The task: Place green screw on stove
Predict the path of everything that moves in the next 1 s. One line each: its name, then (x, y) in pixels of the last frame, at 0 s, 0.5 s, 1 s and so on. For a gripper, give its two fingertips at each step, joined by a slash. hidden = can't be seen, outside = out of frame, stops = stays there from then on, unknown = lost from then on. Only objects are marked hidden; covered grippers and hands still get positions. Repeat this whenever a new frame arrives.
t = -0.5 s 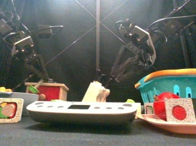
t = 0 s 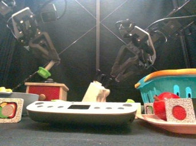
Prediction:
wooden screw with green head: (46, 70) (63, 69) (76, 82)
left gripper: (58, 62)/(55, 63) (76, 59)/(73, 61) (90, 72)/(87, 73)

